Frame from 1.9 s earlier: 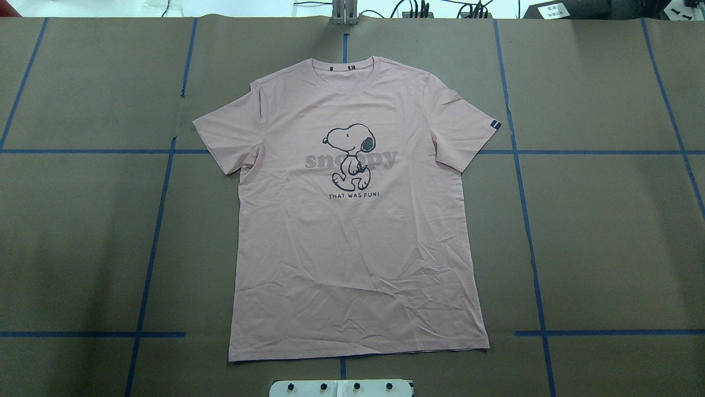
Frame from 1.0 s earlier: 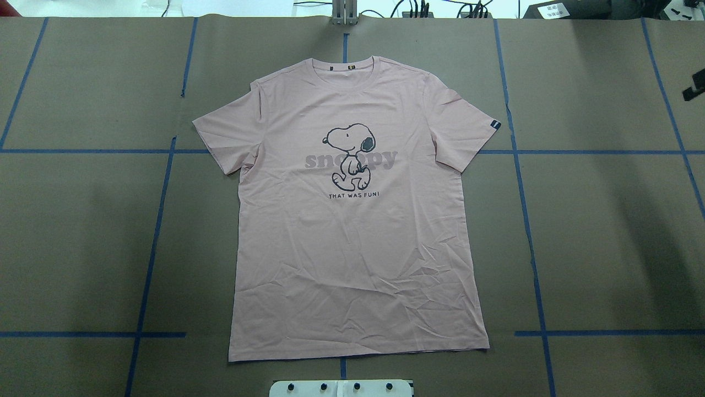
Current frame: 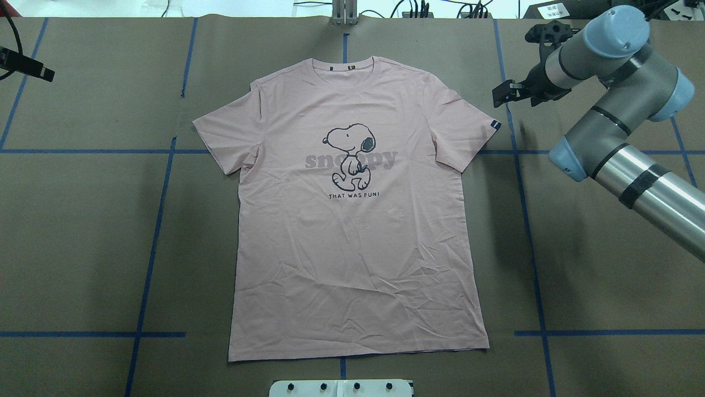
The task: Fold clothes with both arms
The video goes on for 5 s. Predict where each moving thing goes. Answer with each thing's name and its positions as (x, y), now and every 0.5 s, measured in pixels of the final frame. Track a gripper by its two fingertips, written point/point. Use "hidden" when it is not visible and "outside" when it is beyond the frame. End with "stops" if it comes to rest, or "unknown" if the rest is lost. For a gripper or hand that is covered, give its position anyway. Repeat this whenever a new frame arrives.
robot's left gripper: (16, 66)/(53, 77) (20, 65)/(56, 76) (20, 64)/(57, 76) (20, 65)/(57, 76) (20, 64)/(57, 75) (20, 64)/(57, 75) (20, 64)/(57, 75) (39, 65)/(75, 74) (134, 93)/(171, 91) (175, 111)/(212, 107) (184, 123)/(220, 121)
robot's right gripper: (496, 105)/(530, 103) (477, 119)/(511, 117) (476, 121)/(506, 119) (482, 122)/(494, 121) (480, 119)/(481, 119) (435, 110)/(436, 110) (385, 100)/(386, 100) (369, 104)/(389, 101) (374, 117)/(414, 117) (407, 130)/(450, 132) (410, 131)/(453, 133)

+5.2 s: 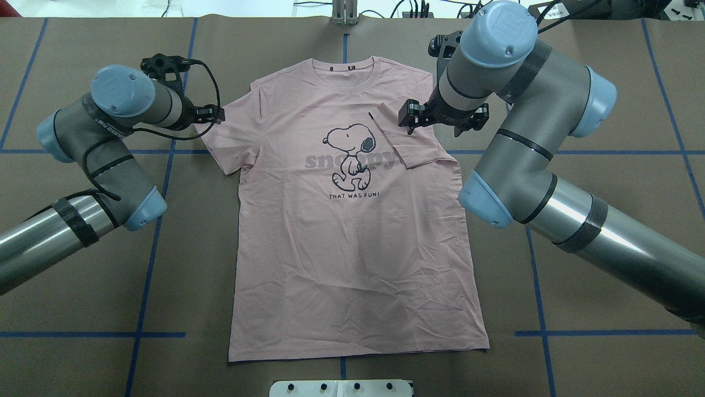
robot's left gripper: (185, 125)/(220, 122) (188, 126)/(218, 123) (203, 123)/(215, 122) (238, 107)/(238, 107) (302, 108)/(303, 107) (307, 111)/(319, 105) (271, 124)/(306, 112) (251, 135)/(285, 123) (255, 138)/(289, 126) (263, 142)/(297, 130) (260, 141)/(294, 130)

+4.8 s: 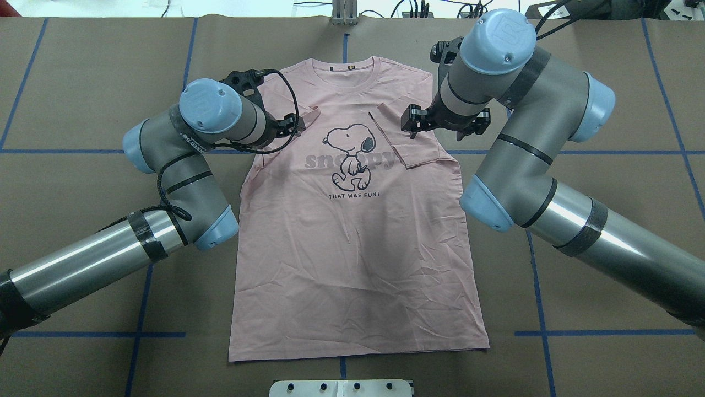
robot's left gripper: (263, 143)/(298, 132) (254, 139)/(289, 128) (252, 141)/(283, 132) (267, 137)/(271, 136) (268, 136)/(271, 135) (264, 135)/(274, 132) (267, 135)/(270, 134) (273, 134)/(274, 133) (284, 142)/(284, 142) (285, 151)/(297, 148) (270, 170)/(307, 162)

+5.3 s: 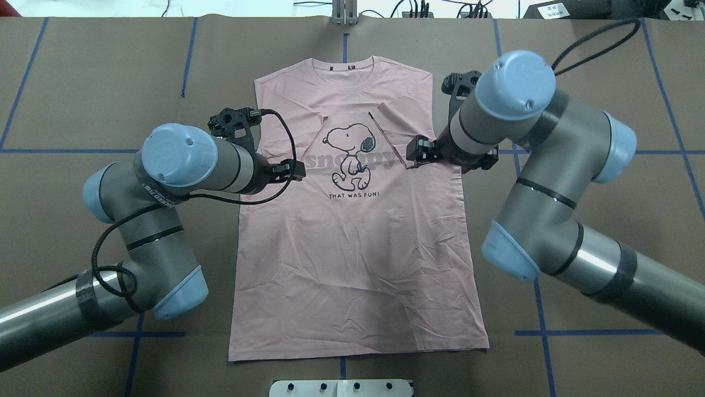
robot's left gripper: (254, 191)/(293, 183) (212, 212)/(252, 206) (209, 214)/(250, 208) (209, 214)/(250, 208) (209, 214)/(250, 208) (210, 214)/(251, 208) (209, 217)/(250, 210) (205, 273)/(245, 259) (212, 354)/(254, 332) (219, 372)/(260, 350) (220, 367)/(258, 346)
robot's right gripper: (418, 185)/(462, 190) (434, 278)/(478, 286) (450, 318)/(492, 326) (462, 328)/(505, 335) (462, 334)/(502, 340) (471, 337)/(488, 340) (477, 336)/(477, 336) (472, 332)/(473, 332) stops

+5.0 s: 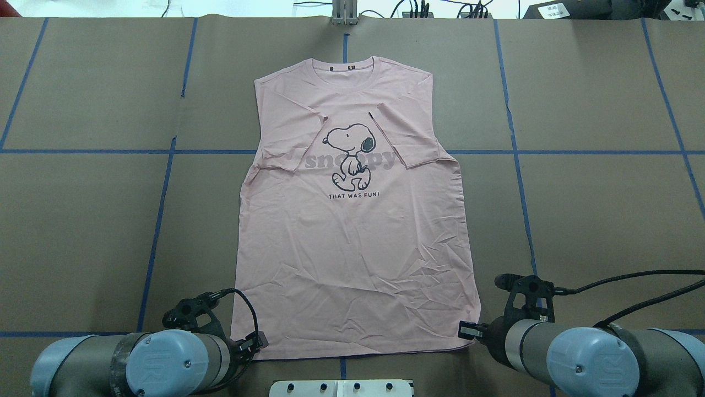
pink Snoopy t-shirt: (354, 213) (354, 213) (354, 213) (354, 223) (352, 257) (348, 260) (346, 222) (343, 203) (342, 190) stops
robot's left gripper: (220, 366)/(258, 346) (235, 356)/(249, 349) (245, 349)/(246, 348) (248, 352)/(248, 352) outside (218, 391)/(219, 391) (217, 265)/(218, 265) (224, 172)/(225, 172) (214, 140)/(215, 140) (223, 134)/(224, 134) (228, 132)/(228, 132)
robot's right gripper: (472, 329)/(473, 329) (472, 329)/(473, 329) (472, 328)/(473, 328) (478, 338)/(479, 338) (499, 380)/(500, 380) (494, 337)/(495, 337) (473, 210)/(474, 210) (448, 135)/(448, 135) (449, 112)/(450, 112) (441, 105)/(442, 105) (431, 117)/(433, 117)

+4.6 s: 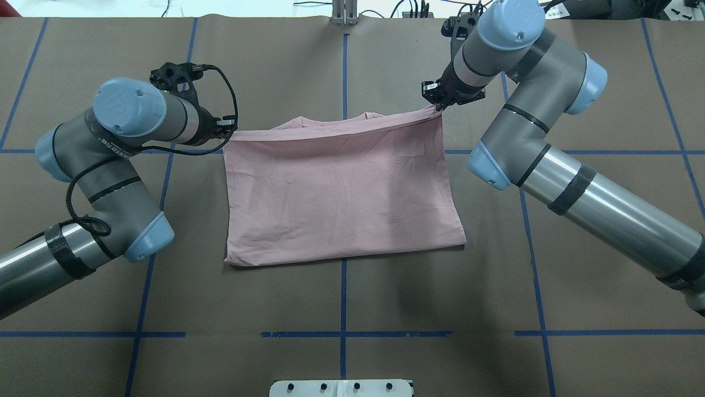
pink Snoopy t-shirt: (342, 189) (342, 189) (342, 190) (342, 191) (342, 191) (342, 191) (342, 192) (349, 200) (374, 233) (400, 279) (405, 291)
robot's left gripper: (225, 133)/(226, 133) (228, 133)/(229, 132) (215, 137)/(241, 132) (212, 139)/(250, 131) (215, 139)/(253, 130) (216, 139)/(254, 129) (218, 140)/(256, 131) (221, 143)/(259, 133) (222, 143)/(260, 133) (228, 152)/(266, 142) (244, 210)/(283, 194)
robot's right gripper: (438, 108)/(439, 108) (431, 119)/(434, 118) (421, 125)/(455, 125) (430, 182)/(469, 187) (433, 216)/(472, 223) (434, 227)/(471, 233) (444, 236)/(459, 238) (461, 252)/(462, 252) (485, 329)/(486, 329) outside (444, 350)/(478, 359)

